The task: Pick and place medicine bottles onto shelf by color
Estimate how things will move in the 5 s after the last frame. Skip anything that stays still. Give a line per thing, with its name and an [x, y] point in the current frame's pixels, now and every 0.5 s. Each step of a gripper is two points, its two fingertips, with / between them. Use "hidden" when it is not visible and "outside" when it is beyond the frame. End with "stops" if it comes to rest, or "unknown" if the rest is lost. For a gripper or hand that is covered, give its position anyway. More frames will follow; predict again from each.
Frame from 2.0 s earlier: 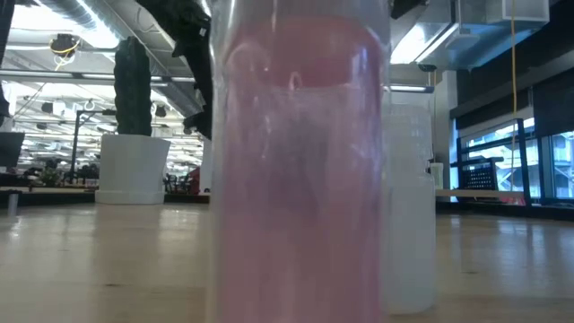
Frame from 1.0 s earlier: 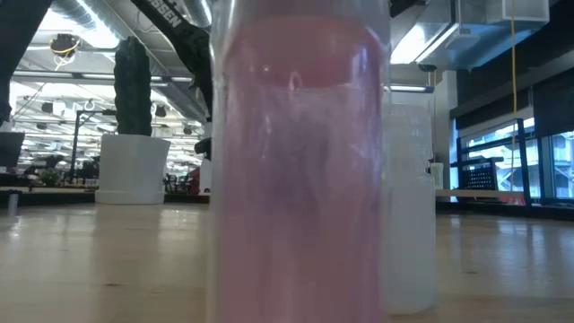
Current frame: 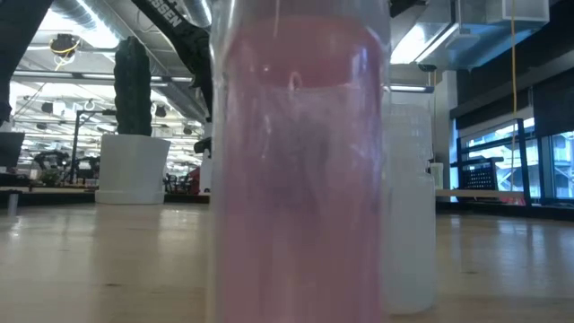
left gripper: [253, 181]/[267, 181] [253, 181]/[267, 181] [252, 173]/[266, 173] [249, 157]/[264, 157] [248, 132]/[262, 132] [251, 116]/[265, 116] [269, 105]/[283, 105] [288, 118]/[302, 118] [295, 135]/[310, 135] [300, 153]/[315, 153] [303, 166]/[317, 166]

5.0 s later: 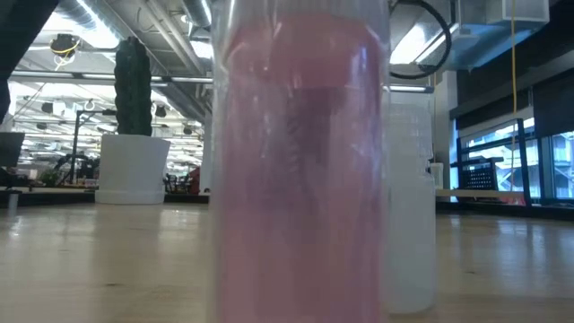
left gripper: [303, 166]/[317, 166] [300, 166]/[321, 166] [296, 137]/[317, 137] [292, 109]/[313, 109] outside outside outside outside outside outside outside
right gripper: outside outside outside outside outside outside [345, 85]/[368, 85] [337, 108]/[360, 108] [329, 130]/[352, 130] [323, 148]/[345, 148] [325, 161]/[347, 161]

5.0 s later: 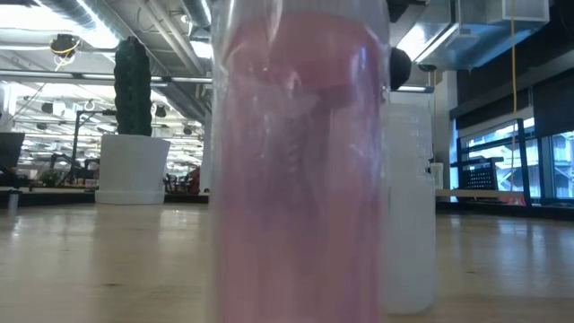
right gripper: [325, 161]/[347, 161] [323, 169]/[345, 169] [323, 170]/[345, 170] [322, 170]/[345, 170] [318, 170]/[341, 170] [317, 170]/[340, 170] [321, 177]/[342, 177] [325, 187]/[341, 187] [327, 187]/[339, 187] [352, 148]/[363, 148] [387, 101]/[396, 101]

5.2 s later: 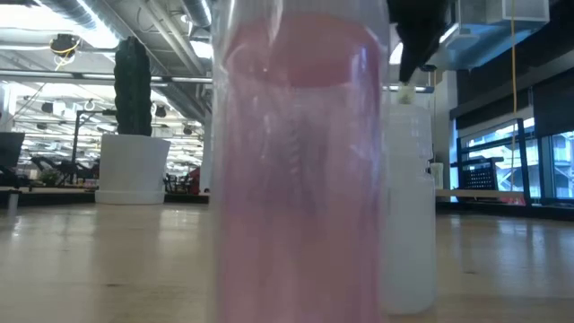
small pale yellow medicine bottle: [406, 90] [433, 77] [445, 111] [445, 136] [448, 141] [456, 147] [460, 159] [463, 170] [462, 170] stops
right gripper: [401, 82]/[409, 82] [425, 72]/[435, 70] [438, 107]/[447, 103] [438, 131]/[447, 127] [441, 137]/[450, 134] [450, 145]/[458, 141] [454, 157]/[462, 154] [457, 167]/[465, 163] [456, 167]/[464, 164] stops

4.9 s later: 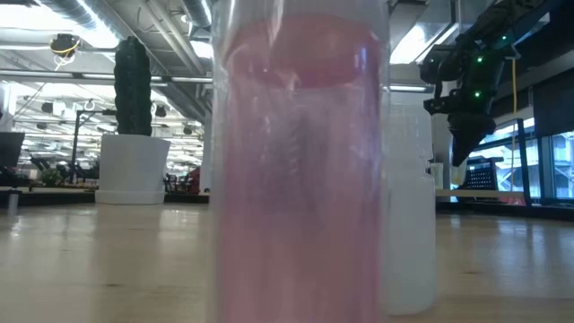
right gripper: [454, 166]/[461, 164] [450, 166]/[459, 165] [449, 166]/[457, 163] [447, 158]/[454, 155] [458, 114]/[468, 113] [467, 83]/[480, 83] [469, 104]/[484, 102] [464, 127]/[477, 124] [458, 156]/[469, 153] [462, 164]/[471, 162] [460, 172]/[468, 170]

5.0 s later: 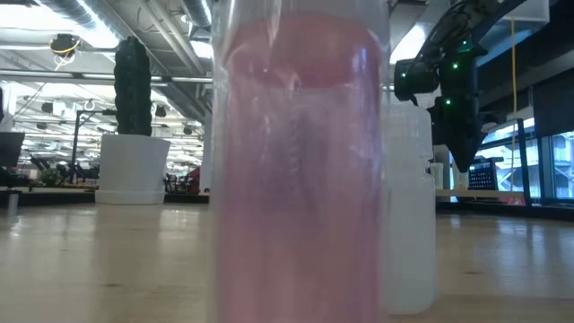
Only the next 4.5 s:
right gripper: [460, 172]/[468, 170] [457, 171]/[464, 169] [457, 170]/[464, 168] [461, 170]/[468, 168] [456, 170]/[464, 168] [450, 153]/[458, 152] [437, 84]/[446, 81] outside outside outside

